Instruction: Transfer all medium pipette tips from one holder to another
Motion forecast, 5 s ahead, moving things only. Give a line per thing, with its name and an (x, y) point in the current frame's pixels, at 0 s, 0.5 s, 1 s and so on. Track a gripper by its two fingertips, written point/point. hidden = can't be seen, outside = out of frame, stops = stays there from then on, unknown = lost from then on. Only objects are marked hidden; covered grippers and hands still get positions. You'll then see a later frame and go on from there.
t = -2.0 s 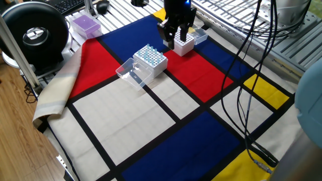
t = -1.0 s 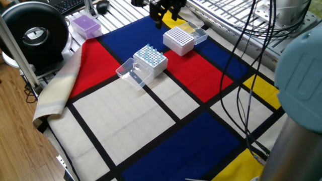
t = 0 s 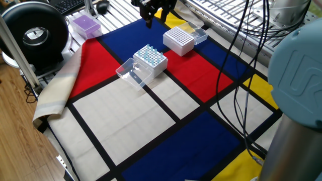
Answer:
gripper: (149, 27)/(162, 22) (150, 27)/(163, 22) (151, 27)/(164, 22) (151, 28)/(164, 22) (151, 28)/(163, 23) (153, 30)/(166, 25) (153, 30)/(166, 25) (151, 27)/(164, 22) (153, 29)/(165, 24) (152, 37)/(164, 32) (151, 45)/(162, 39)

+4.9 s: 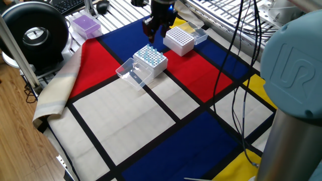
gripper: (151, 42)/(162, 36) (151, 47)/(161, 41) (151, 49)/(160, 44) (151, 50)/(160, 45) (152, 52)/(162, 47) (154, 52)/(164, 47) (156, 55)/(166, 50) (159, 56)/(168, 51) (159, 57)/(167, 52) (158, 57)/(166, 52) (160, 56)/(168, 51)

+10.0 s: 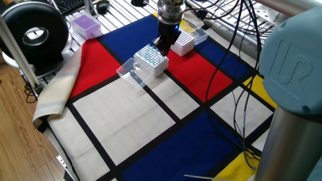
blue pipette tip: (163, 56) (163, 52) (163, 51) (163, 51) (166, 42) (167, 39) (170, 34) (179, 30) (188, 27) (192, 25) (192, 25)
gripper: (164, 53)/(165, 52) (163, 46)/(165, 46) (165, 40)/(166, 40) (168, 37)/(169, 36) (165, 38)/(166, 38) (167, 36)/(168, 36) (170, 32)/(170, 32) (180, 25)/(181, 25) (189, 23)/(189, 23) (196, 22)/(197, 22) (197, 24)/(197, 23)

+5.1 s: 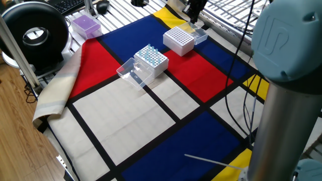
blue pipette tip: (192, 25) (192, 26) (194, 29) (193, 30) (193, 30) stops
gripper: (193, 22)/(193, 22) (198, 22)/(198, 22) (196, 24)/(196, 24) (195, 25)/(196, 25) (195, 26)/(195, 26) (194, 27)/(194, 27) stops

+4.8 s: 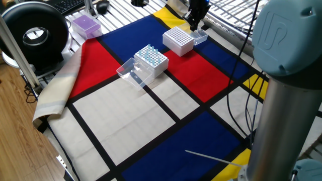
blue pipette tip: (192, 33) (192, 33) (192, 33) (192, 33) (187, 35) (181, 37) (177, 39) (174, 39) stops
gripper: (192, 30)/(193, 29) (192, 30)/(195, 28) (192, 30)/(195, 27) (191, 31)/(195, 28) (185, 33)/(189, 31) (178, 36)/(183, 33) (175, 37)/(180, 35) (172, 38)/(177, 36) (171, 37)/(175, 36) (172, 36)/(176, 35) (174, 36)/(177, 34)

